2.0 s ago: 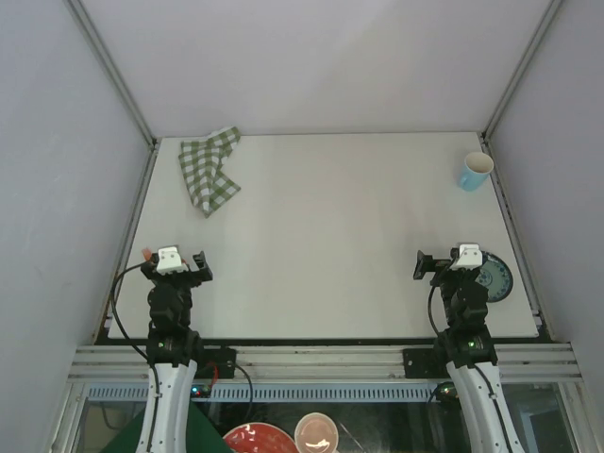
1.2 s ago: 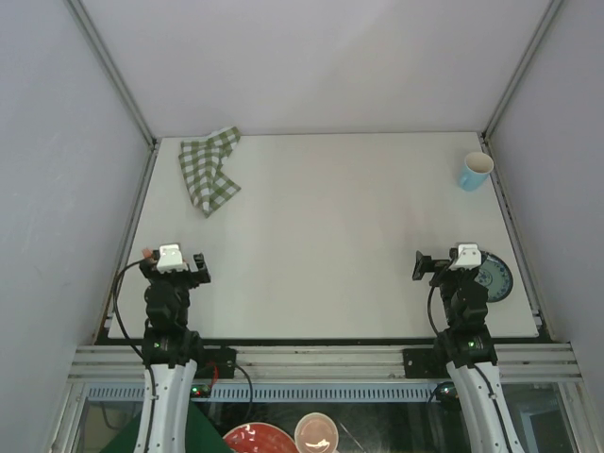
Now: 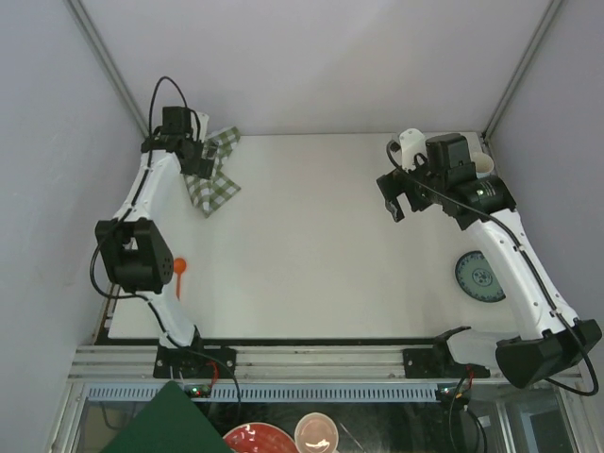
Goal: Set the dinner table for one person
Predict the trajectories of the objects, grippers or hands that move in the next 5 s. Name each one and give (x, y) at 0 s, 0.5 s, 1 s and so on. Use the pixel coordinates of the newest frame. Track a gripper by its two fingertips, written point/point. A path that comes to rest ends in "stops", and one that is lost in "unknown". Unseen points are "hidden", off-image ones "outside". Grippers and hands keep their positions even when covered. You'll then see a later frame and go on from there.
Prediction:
green checkered cloth: (208, 171) (210, 173) (229, 175) (248, 177) (318, 184) (344, 195) (344, 206) (342, 217) (341, 225) (342, 207) (338, 203)
robot's left gripper: (173, 166)/(205, 174) (195, 187)/(218, 197) (205, 194)/(205, 194) (239, 174)/(239, 174) (300, 154)/(300, 154) (325, 160)/(325, 160) (334, 150)/(334, 150) (311, 181)/(311, 181) (336, 174)/(336, 174) (309, 159)/(328, 179) (267, 161)/(292, 178)
robot's right gripper: (387, 206)/(418, 185) (396, 211)/(426, 189) (397, 213)/(418, 196) (398, 223)/(411, 213) (412, 222)/(423, 214) (414, 240)/(429, 230) (413, 250)/(425, 242) (412, 246)/(424, 238) (406, 249)/(418, 240) (398, 255)/(412, 243) (390, 264)/(403, 250)

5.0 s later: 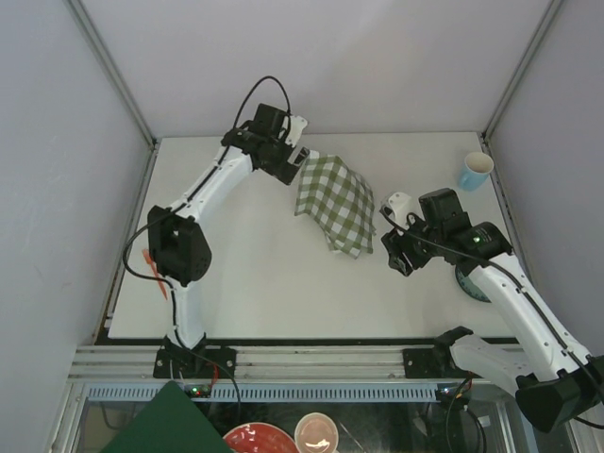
green checkered cloth: (338, 203) (340, 205) (339, 204) (338, 204) (338, 204) (339, 204) (339, 204) (339, 204) (338, 203) (334, 198) (318, 200)
robot's left gripper: (267, 162)/(292, 179) (297, 212)/(313, 218) (286, 213)/(303, 224) (290, 192)/(305, 197) (299, 189)/(311, 194) (305, 206)/(316, 209) (305, 212)/(314, 214) (307, 208)/(316, 210) (311, 211)/(311, 211) (309, 198)/(309, 198) (315, 158)/(315, 158)
robot's right gripper: (390, 264)/(403, 251) (390, 265)/(403, 252) (385, 273)/(397, 259) (381, 281)/(392, 267) (382, 277)/(392, 263) (382, 275)/(392, 262) (382, 275)/(391, 263) (382, 276)/(391, 264) (383, 275)/(391, 263) (383, 276)/(391, 264) (388, 274)/(396, 262)

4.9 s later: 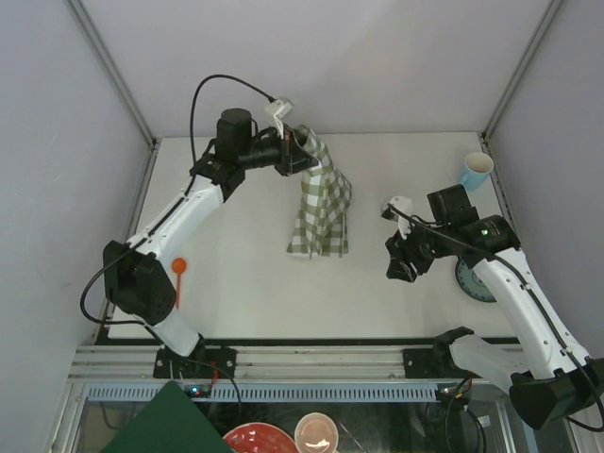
green checkered cloth: (321, 200) (301, 202) (297, 204) (308, 197) (307, 193) (305, 187) stops
robot's left gripper: (318, 161)/(318, 161) (291, 132)/(291, 132) (332, 121)/(332, 121) (356, 154)/(359, 154) (320, 146)/(334, 147) (260, 170)/(275, 171) (268, 192)/(282, 194) (253, 200)/(268, 203) (240, 198)/(257, 201) (244, 199)/(259, 200) (249, 213)/(259, 214)
robot's right gripper: (388, 274)/(395, 262) (387, 274)/(394, 263) (386, 276)/(393, 265) (382, 279)/(388, 268) (375, 279)/(382, 267) (379, 267)/(387, 253) (379, 269)/(388, 256) (382, 271)/(391, 257) (381, 273)/(390, 259) stops

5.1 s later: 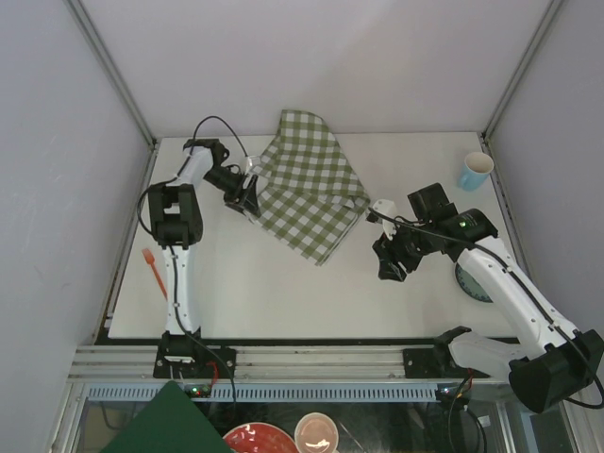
green checkered cloth: (309, 188) (310, 189) (282, 186) (257, 191) (255, 215) (257, 212) (258, 209) (257, 208) (257, 206) (257, 202) (263, 197)
robot's left gripper: (252, 216)/(261, 216) (257, 216)/(261, 216) (254, 215)/(254, 215) (247, 151)/(247, 151) (275, 171)/(275, 171) (276, 162)/(276, 162) (270, 156)/(270, 156) (263, 154)/(263, 154) (264, 155)/(264, 155) (254, 145)/(254, 145) (249, 133)/(249, 133)
robot's right gripper: (379, 276)/(387, 262) (381, 276)/(388, 262) (381, 276)/(389, 263) (378, 273)/(385, 259) (380, 274)/(387, 260) (377, 268)/(388, 250) (327, 211)/(341, 191) (294, 207)/(305, 187) (291, 211)/(303, 190) (281, 204)/(287, 193) (286, 193)/(286, 192)

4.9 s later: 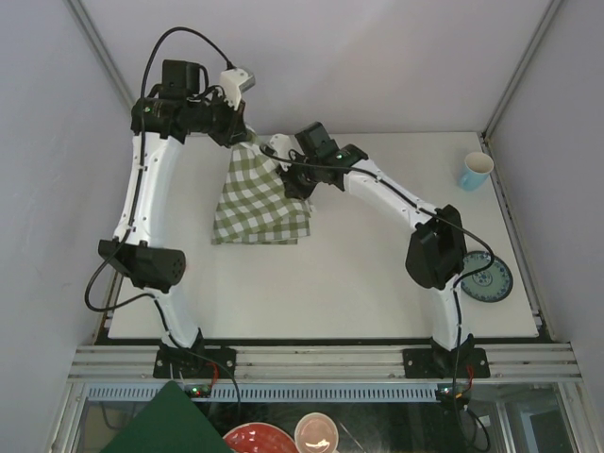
green checkered cloth: (261, 196) (277, 204) (266, 217) (248, 231) (263, 214) (279, 200) (281, 195) (282, 195) (284, 196) (286, 198) (284, 190)
robot's left gripper: (251, 137)/(251, 137) (230, 131)/(230, 131) (214, 152)/(214, 152) (199, 173)/(199, 173) (214, 154)/(214, 154) (242, 122)/(242, 122) (224, 124)/(224, 124) (200, 133)/(200, 133) (204, 140)/(204, 140) (216, 139)/(216, 139) (232, 119)/(232, 119)
robot's right gripper: (285, 196)/(285, 196) (272, 180)/(272, 180) (283, 190)/(283, 190) (308, 174)/(308, 173) (316, 167)/(317, 166) (338, 134)/(339, 134) (330, 144)/(330, 143) (355, 120)/(356, 120) (362, 120)/(362, 120) (358, 127)/(358, 127) (358, 107)/(358, 107)

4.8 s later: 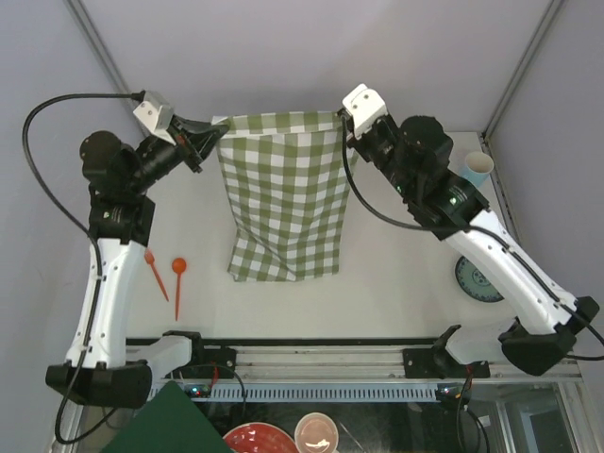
green checkered cloth: (284, 193) (284, 184) (278, 165) (252, 186) (266, 155) (279, 125) (281, 198) (275, 258) (273, 269) stops
robot's left gripper: (225, 124)/(225, 124) (230, 117)/(230, 117) (205, 113)/(205, 113) (199, 128)/(199, 128) (241, 90)/(241, 90) (255, 45)/(255, 45) (225, 160)/(229, 167) (226, 198)/(248, 225) (223, 189)/(240, 198) (233, 205)/(244, 205) (221, 211)/(238, 214)
robot's right gripper: (356, 114)/(356, 114) (355, 107)/(355, 107) (378, 101)/(379, 101) (390, 106)/(390, 105) (368, 129)/(368, 129) (374, 126)/(375, 126) (364, 133)/(364, 132) (373, 118)/(373, 118) (343, 168)/(344, 168) (341, 180)/(341, 180) (334, 187)/(334, 187)

